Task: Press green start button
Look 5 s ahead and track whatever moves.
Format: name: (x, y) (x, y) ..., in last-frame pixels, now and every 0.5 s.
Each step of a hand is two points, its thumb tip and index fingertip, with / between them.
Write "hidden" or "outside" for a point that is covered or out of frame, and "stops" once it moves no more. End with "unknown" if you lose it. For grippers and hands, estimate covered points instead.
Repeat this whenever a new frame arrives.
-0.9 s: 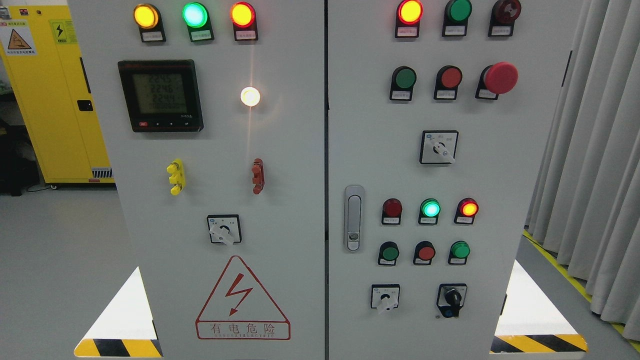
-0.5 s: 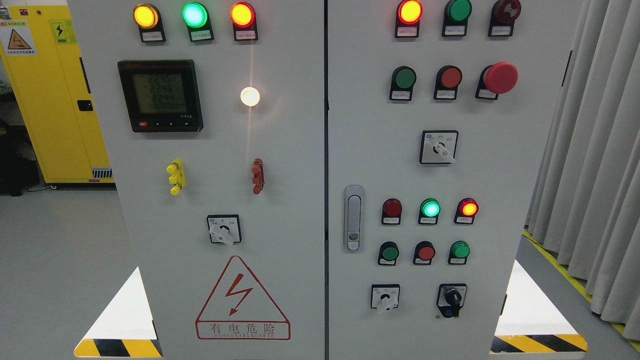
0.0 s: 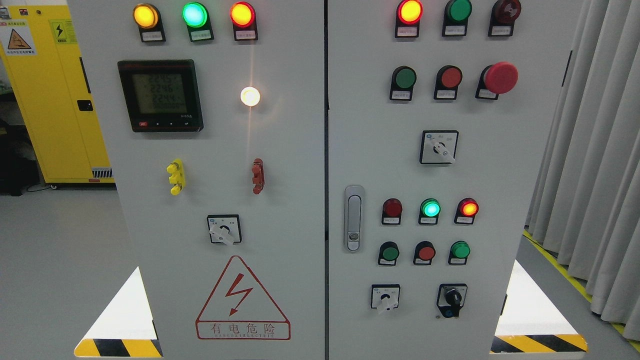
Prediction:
robot hand: outside outside outside outside outside (405, 359)/(396, 342) (402, 356)/(394, 300) (399, 338)/(391, 270) (394, 332)/(386, 266) (391, 327)/(383, 263) (395, 322)/(389, 260)

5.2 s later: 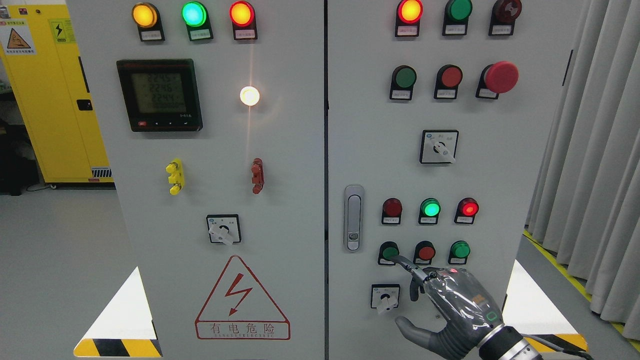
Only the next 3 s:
robot hand: (397, 320)/(394, 258) (396, 317)/(392, 258) (395, 314)/(390, 258) (395, 312)/(389, 257) (396, 317)/(394, 254) (392, 336)/(392, 266) (402, 359)/(408, 284)

